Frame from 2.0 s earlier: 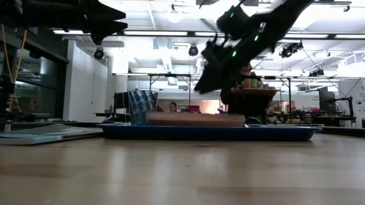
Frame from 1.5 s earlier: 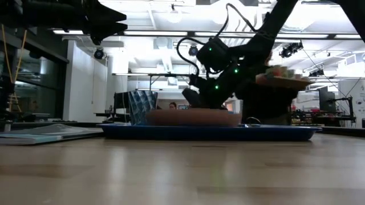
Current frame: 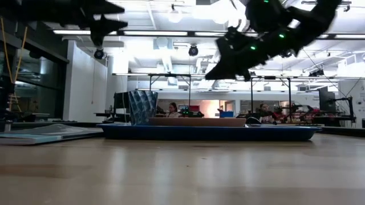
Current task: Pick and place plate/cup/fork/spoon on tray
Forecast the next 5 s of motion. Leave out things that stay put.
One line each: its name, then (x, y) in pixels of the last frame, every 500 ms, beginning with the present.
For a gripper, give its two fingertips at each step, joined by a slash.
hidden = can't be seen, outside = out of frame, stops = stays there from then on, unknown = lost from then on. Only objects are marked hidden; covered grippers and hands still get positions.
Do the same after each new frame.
robot's left gripper: (128, 25)/(125, 13) (45, 65)/(23, 53) outside outside outside outside (145, 23)/(145, 23) (168, 31)/(168, 31) (170, 37)/(170, 37) (171, 31)/(171, 31) (171, 31)/(173, 30)
robot's right gripper: (206, 78)/(206, 78) (215, 82)/(215, 82) (216, 86)/(216, 86) (217, 87)/(217, 87) (218, 90)/(218, 90) (217, 90)/(217, 90) (204, 57)/(204, 57) (191, 35)/(193, 40) (168, 52)/(177, 53) (170, 50)/(175, 51) (175, 53)/(175, 53)

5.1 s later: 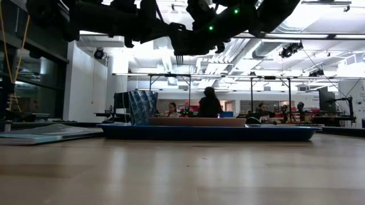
teal plastic fork: (170, 31) (194, 42) (215, 68) (213, 74) (209, 73) (202, 68) (183, 51) (169, 35) (174, 22) (179, 9) (181, 9)
robot's left gripper: (171, 31)/(173, 30) (156, 40)/(160, 37) (157, 44)/(159, 45) (175, 58)/(178, 62) (172, 61)/(175, 65) (175, 61)/(176, 63) (169, 61)/(169, 61) (149, 23)/(149, 23) (154, 12)/(154, 12) (158, 17)/(158, 17) (158, 18)/(158, 17)
robot's right gripper: (176, 54)/(176, 54) (208, 56)/(208, 56) (249, 83)/(249, 83) (237, 84)/(237, 84) (234, 85)/(234, 85) (231, 85)/(231, 85) (234, 81)/(234, 79) (223, 78)/(228, 78) (200, 5)/(202, 15) outside/(199, 2) outside

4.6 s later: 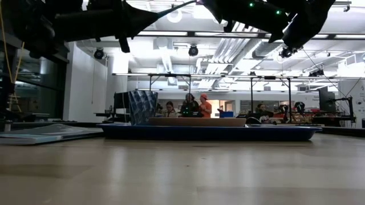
teal plastic fork: (180, 6) (181, 10) (195, 22) (250, 68) (258, 99) (254, 112) (254, 120) (260, 124) hidden hidden hidden
robot's left gripper: (158, 17)/(158, 17) (158, 19)/(158, 19) (157, 34)/(159, 28) (143, 15)/(141, 4) (136, 5)/outside (136, 5)/outside (136, 5)/outside (136, 6)/outside (136, 7)/outside (136, 7)/outside (136, 10)/outside
robot's right gripper: outside/(200, 0) outside (206, 3)/(206, 3) (257, 52)/(257, 52) (244, 81)/(244, 81) (241, 108)/(241, 108) (241, 118)/(241, 118) (243, 124)/(243, 124) (240, 129)/(240, 129) (239, 128)/(244, 130) (238, 110)/(243, 112)

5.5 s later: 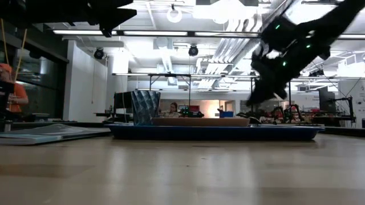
robot's left gripper: (137, 12)/(133, 1) (126, 16)/(123, 6) (117, 13)/(113, 3) (116, 8)/outside (116, 8)/outside (116, 8)/outside (116, 8)/outside (104, 6)/outside (95, 13)/(93, 10) (90, 11)/(90, 11) (89, 27)/(89, 27)
robot's right gripper: (247, 107)/(248, 107) (221, 44)/(221, 44) (217, 24)/(217, 24) (216, 24)/(216, 24) (216, 25)/(216, 25) (216, 25)/(216, 25) (216, 25)/(216, 25) (216, 26)/(216, 26) (216, 27)/(216, 27) stops

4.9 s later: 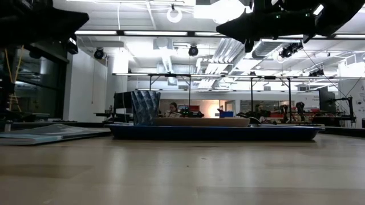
robot's left gripper: (89, 17)/(89, 17) (87, 45)/(87, 45) stops
robot's right gripper: (216, 30)/(216, 30) (217, 31)/(217, 31) (236, 29)/(236, 29) (273, 35)/(273, 35) (278, 44)/(278, 44) (283, 56)/(283, 56) (289, 54)/(289, 54) (287, 64)/(287, 64) (287, 66)/(287, 66) (290, 43)/(290, 43) (290, 47)/(290, 47)

